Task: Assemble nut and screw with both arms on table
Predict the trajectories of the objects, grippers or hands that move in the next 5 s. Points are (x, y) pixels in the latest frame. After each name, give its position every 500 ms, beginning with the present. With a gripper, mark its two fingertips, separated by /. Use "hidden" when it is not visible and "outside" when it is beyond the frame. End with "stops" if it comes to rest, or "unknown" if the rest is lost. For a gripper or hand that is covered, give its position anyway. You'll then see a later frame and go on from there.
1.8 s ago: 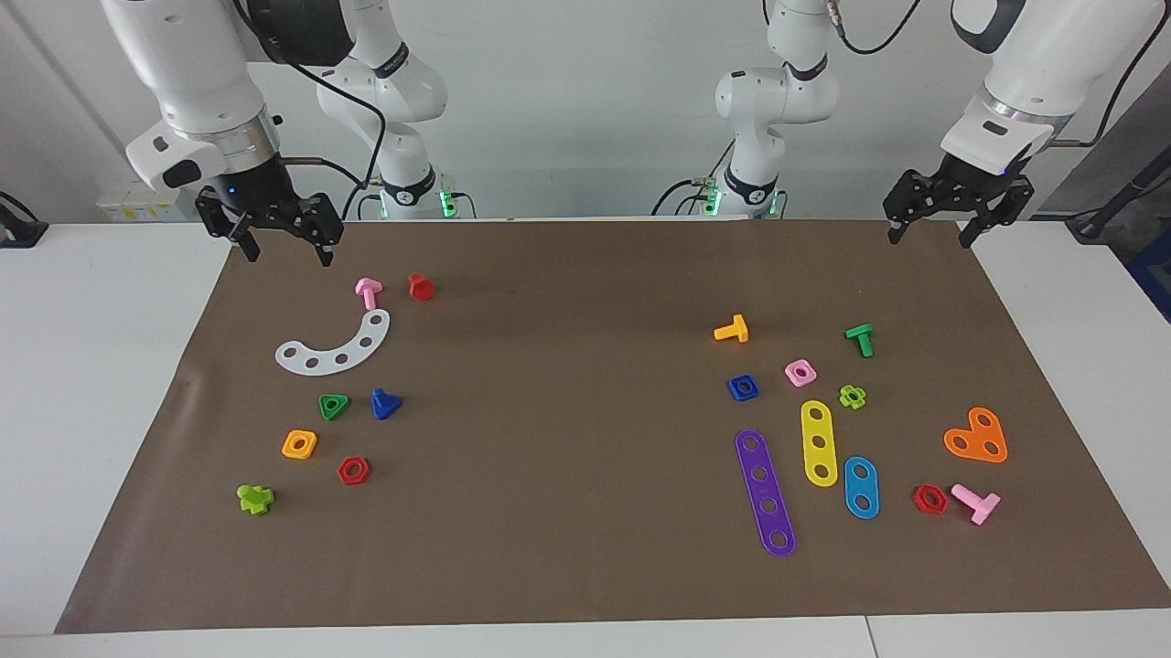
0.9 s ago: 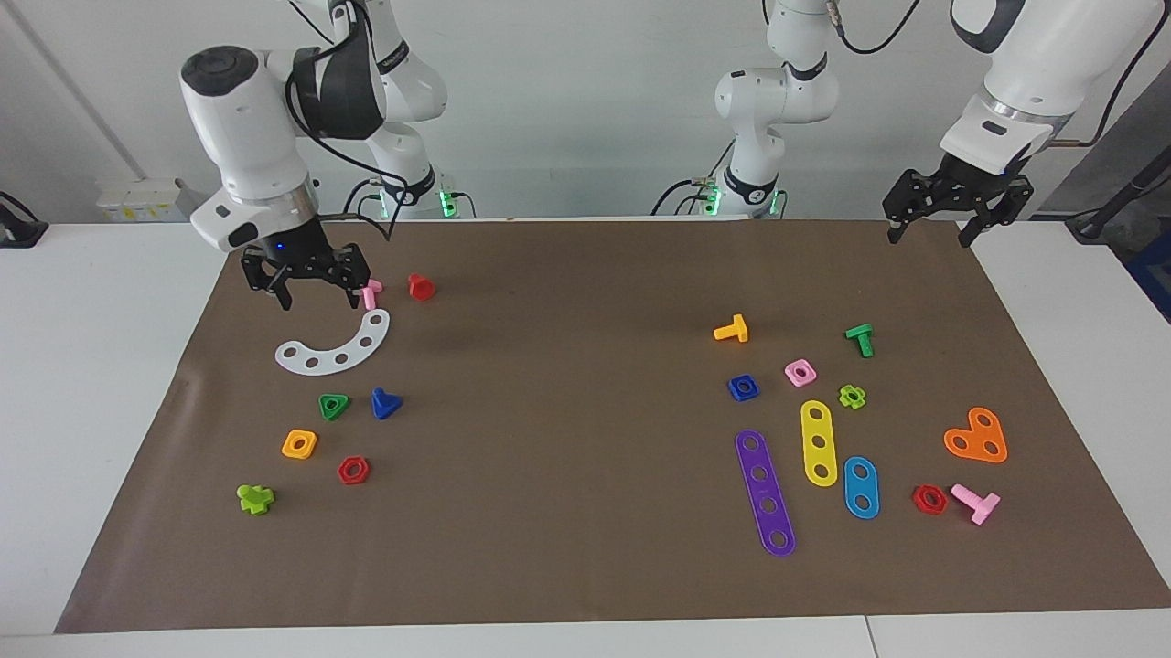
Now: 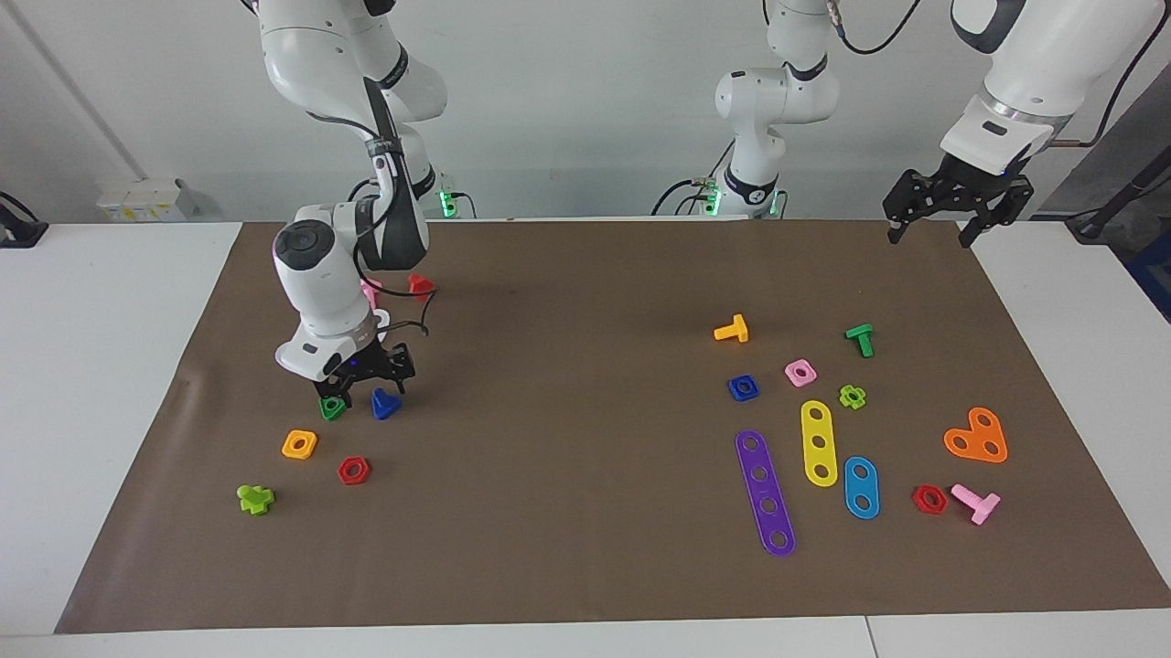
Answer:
blue triangular-head screw: (386, 404) (386, 404) (386, 404) (434, 390) (483, 375) (536, 377) (580, 386) (595, 388) stops
robot's right gripper: (350, 403)/(399, 391) (366, 406)/(395, 398) (372, 405)/(389, 400) (373, 405)/(384, 402) (418, 374)/(431, 372) (541, 377)/(552, 373) (578, 384)/(588, 381) (586, 390)/(598, 386) (537, 383)/(588, 375) (371, 354)/(432, 358) (261, 285)/(329, 287)

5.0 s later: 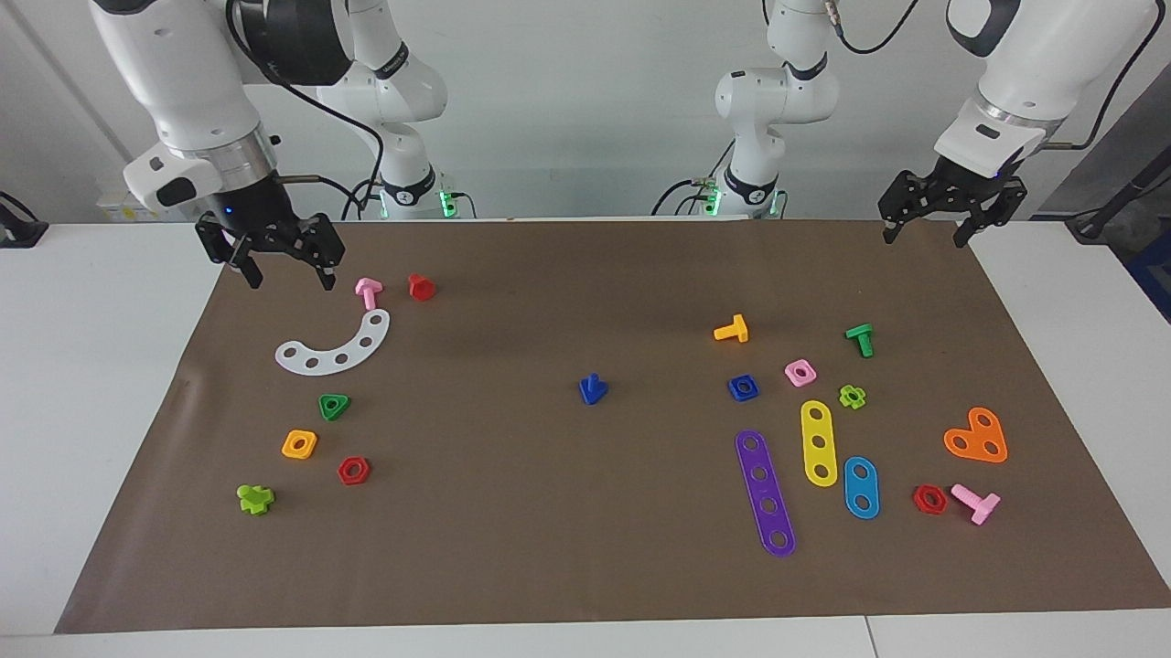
blue square nut: (743, 387) (743, 387) (743, 387) (743, 387) (743, 387) (743, 387) (744, 387) (749, 385) (703, 370) (639, 366) (609, 368)
robot's left gripper: (892, 238)/(958, 240) (852, 272)/(915, 275) (788, 325)/(842, 325) (752, 365)/(799, 364) (731, 387)/(775, 384) (720, 386)/(761, 383) (723, 386)/(759, 383) (734, 386)/(757, 383) (695, 367)/(721, 366) (622, 359)/(649, 361) (592, 361)/(618, 363)
robot's right gripper: (259, 282)/(327, 284) (262, 261)/(330, 263) (253, 241)/(323, 241) (258, 239)/(328, 239) (264, 250)/(333, 249) stops

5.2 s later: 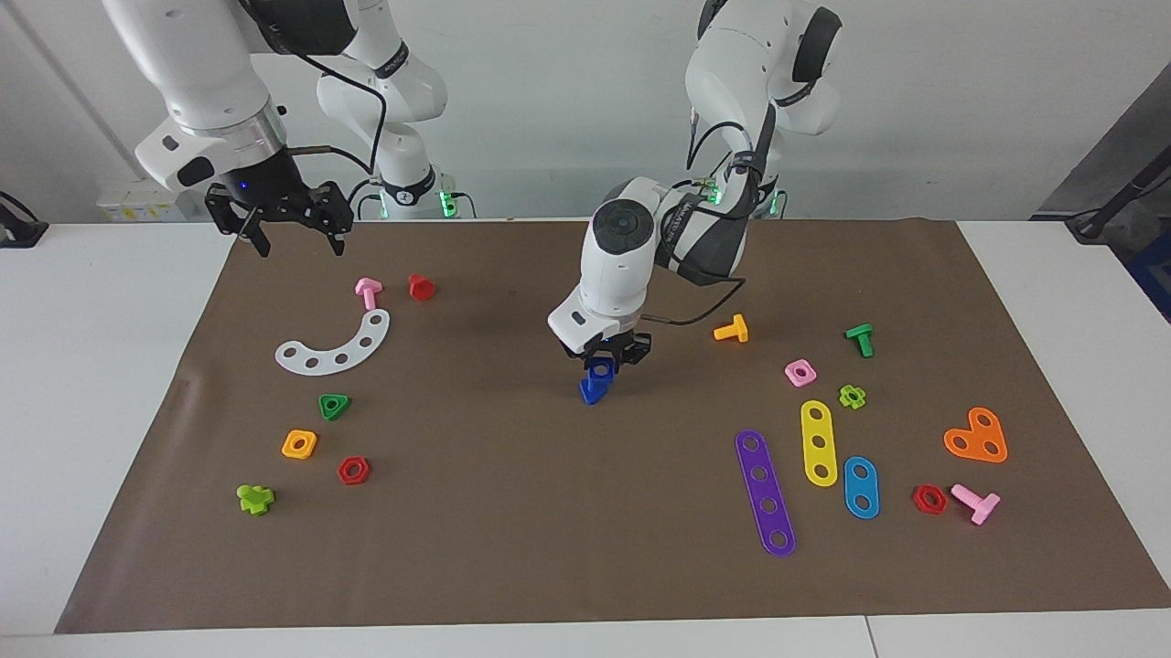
robot's left gripper: (588, 365)/(614, 368) (587, 371)/(612, 373) (582, 369)/(607, 372) (577, 369)/(602, 371) (577, 367)/(601, 370) (577, 367)/(601, 369) (577, 368)/(602, 371) (567, 366)/(611, 370) (577, 359)/(629, 364) (667, 335)/(721, 338) (795, 296)/(851, 298)

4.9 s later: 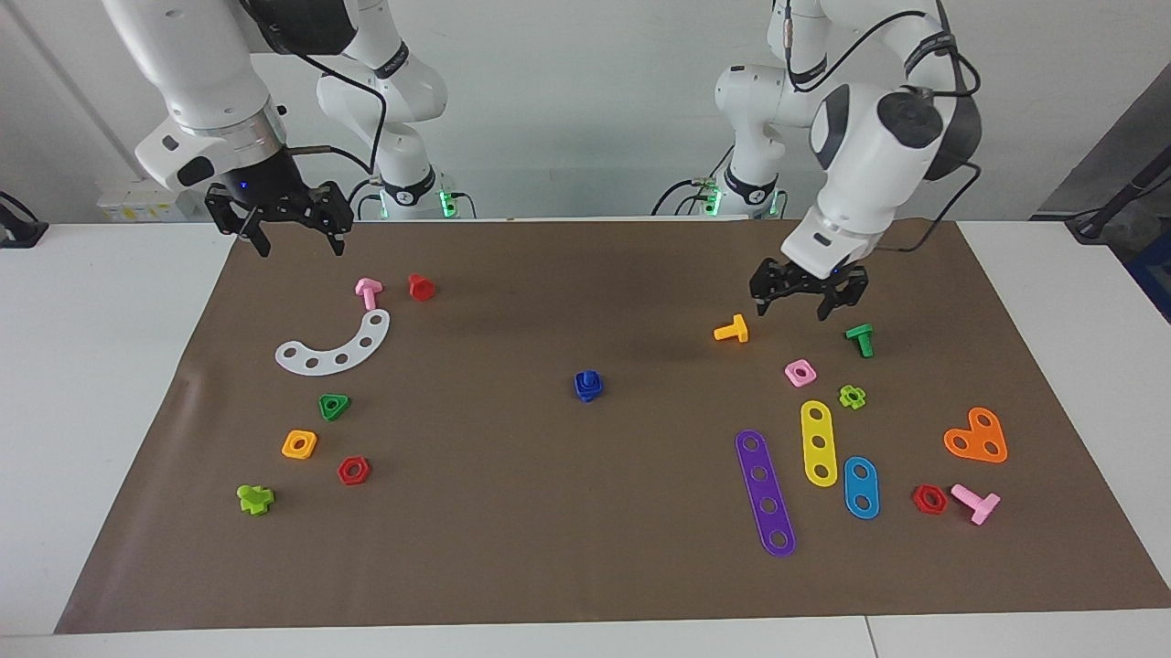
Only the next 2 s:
robot's left gripper: (764, 311)/(820, 314) (884, 247)/(943, 248) (932, 225)/(998, 224) (929, 230)/(993, 229) (919, 231)/(983, 230)

